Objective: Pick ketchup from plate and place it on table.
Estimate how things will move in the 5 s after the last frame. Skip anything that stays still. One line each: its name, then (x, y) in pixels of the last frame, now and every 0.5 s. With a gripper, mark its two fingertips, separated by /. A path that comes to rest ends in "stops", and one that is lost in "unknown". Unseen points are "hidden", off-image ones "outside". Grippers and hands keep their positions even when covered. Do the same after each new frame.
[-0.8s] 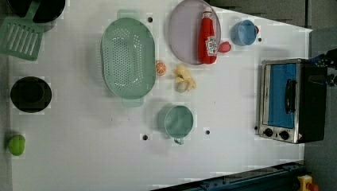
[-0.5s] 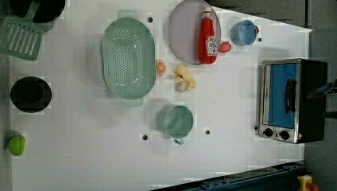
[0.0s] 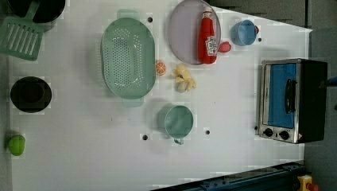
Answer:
red ketchup bottle: (207, 38) (207, 38) (207, 38) (207, 38) (207, 38) (208, 37) (211, 34) (226, 28) (258, 29) (275, 54) (260, 80)
robot gripper: (320, 83)/(323, 86) (271, 65)/(290, 83) (244, 55)/(261, 66) (220, 46)/(237, 52) (205, 47)/(220, 51) (196, 50)/(209, 53) (199, 46)/(212, 49) (212, 41)/(227, 45) (243, 41)/(260, 45) (259, 64)/(277, 68) (245, 89)/(261, 93)

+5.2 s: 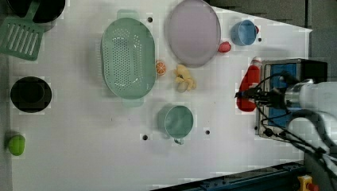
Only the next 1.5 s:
red ketchup bottle: (249, 87) (220, 96) stops
robot gripper: (235, 95)/(250, 99) (219, 97)/(235, 105) (240, 87)/(256, 99) (279, 71)/(294, 89)

